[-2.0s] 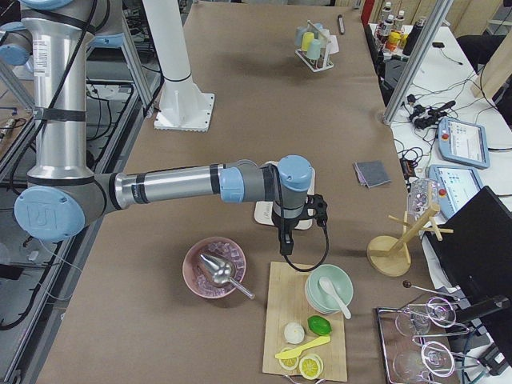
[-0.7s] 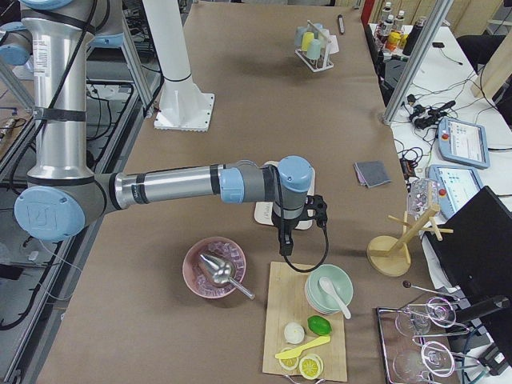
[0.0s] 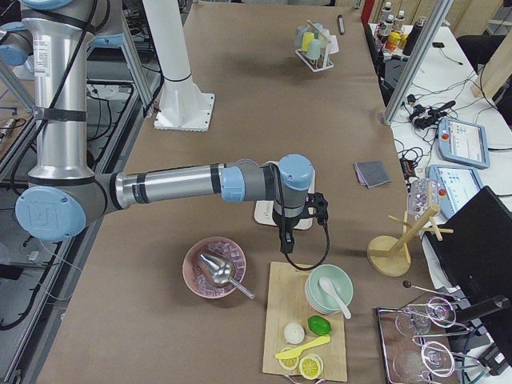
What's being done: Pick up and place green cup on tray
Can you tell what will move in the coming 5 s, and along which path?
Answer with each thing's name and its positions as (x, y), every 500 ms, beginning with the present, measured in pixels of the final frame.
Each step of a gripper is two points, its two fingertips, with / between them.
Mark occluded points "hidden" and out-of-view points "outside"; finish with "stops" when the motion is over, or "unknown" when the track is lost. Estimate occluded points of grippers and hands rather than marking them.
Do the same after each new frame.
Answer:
robot's left gripper: outside outside outside outside outside outside (318, 9)/(304, 15) (312, 30)/(299, 30) (310, 39)/(299, 35) (314, 41)/(303, 34) (315, 47)/(306, 40)
robot's right gripper: (280, 224)/(284, 250) (284, 221)/(289, 247) (281, 226)/(285, 252) (278, 231)/(281, 258) (276, 234)/(278, 260) (278, 232)/(280, 258) (282, 222)/(282, 247) (282, 219)/(283, 242) (281, 216)/(281, 237) (280, 221)/(280, 240) (280, 224)/(280, 236)

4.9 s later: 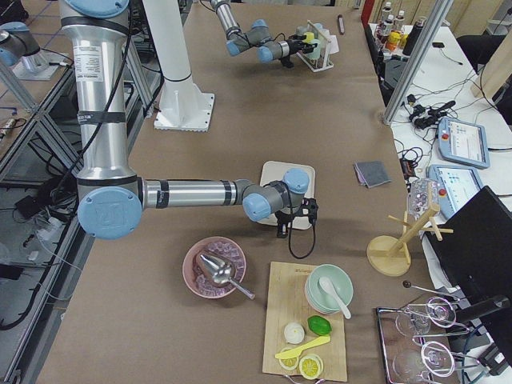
cream tray: (286, 194) (284, 192) (282, 190) (282, 185) (287, 164) (291, 139) (289, 124) (282, 117) (275, 110) stops
robot's left gripper: (315, 46)/(305, 39) (316, 50)/(306, 42) (317, 51)/(307, 44) (317, 52)/(308, 45) (318, 53)/(309, 45) (320, 53)/(311, 45) stops
robot's right gripper: (280, 224)/(280, 237) (282, 223)/(282, 235) (282, 227)/(282, 229) (283, 217)/(283, 218) (294, 190)/(294, 191) (296, 159)/(296, 160) (286, 142)/(286, 143) (279, 133)/(278, 134) (275, 130)/(275, 131) stops

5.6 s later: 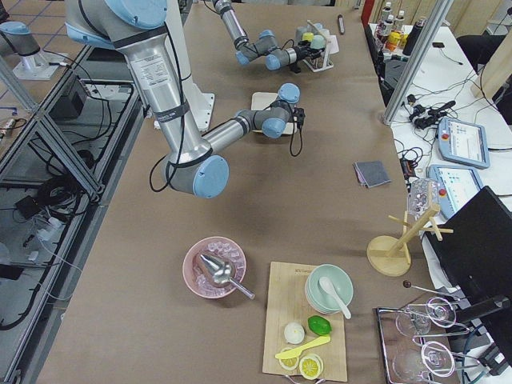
green cup: (318, 43) (318, 41) (318, 38) (317, 35) (315, 30) (315, 30) (315, 30) (315, 32) (307, 45) (298, 58) (293, 73)
robot's left gripper: (322, 51)/(316, 45) (323, 50)/(317, 43) (322, 48)/(316, 41) (322, 44)/(316, 38) (321, 39)/(315, 32) (321, 36)/(315, 29) (321, 35)/(316, 30) (320, 40)/(315, 38) (314, 51)/(309, 55) (306, 60)/(299, 68) (300, 81)/(289, 88)
robot's right gripper: (273, 134)/(273, 134) (272, 133)/(272, 134) (279, 129)/(277, 144) (290, 148)/(290, 165) (281, 202)/(284, 224) (269, 235)/(275, 261) (265, 245)/(270, 273) stops

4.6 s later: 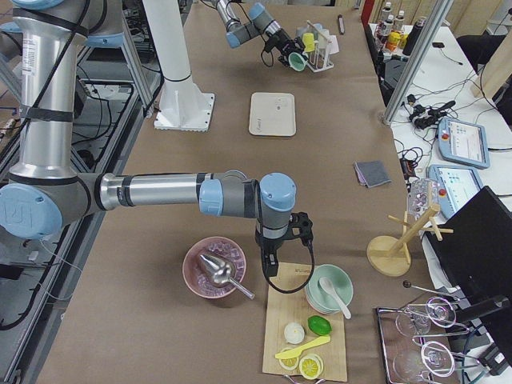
green cup: (297, 61) (292, 76) (287, 88) (283, 91) (279, 94) (277, 96) (276, 97) (276, 99) (275, 100) stops
robot's left gripper: (305, 63)/(297, 71) (298, 85)/(287, 91) (293, 98)/(281, 102) (290, 99)/(278, 102) (285, 100)/(273, 102) (281, 103)/(269, 104) (281, 104)/(269, 106) (281, 107)/(270, 109) (281, 109)/(269, 111) stops

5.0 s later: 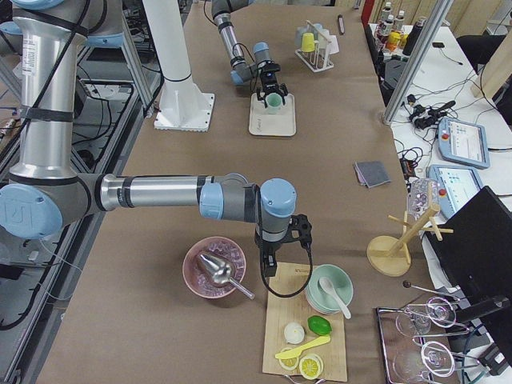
robot's left gripper: (282, 107)/(265, 110) (281, 104)/(265, 107) (281, 100)/(264, 103) (286, 96)/(269, 100) (304, 87)/(288, 95) (320, 74)/(307, 86) (327, 58)/(315, 71) (336, 37)/(325, 51) (328, 19)/(319, 30) (308, 5)/(303, 13) outside/(286, 3)

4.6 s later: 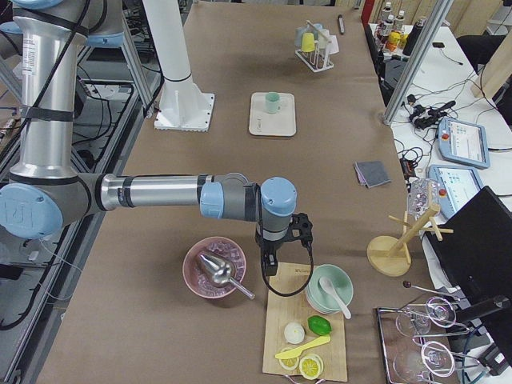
robot's left gripper: (304, 2)/(300, 9) outside/(285, 3) outside/(280, 1) outside stops

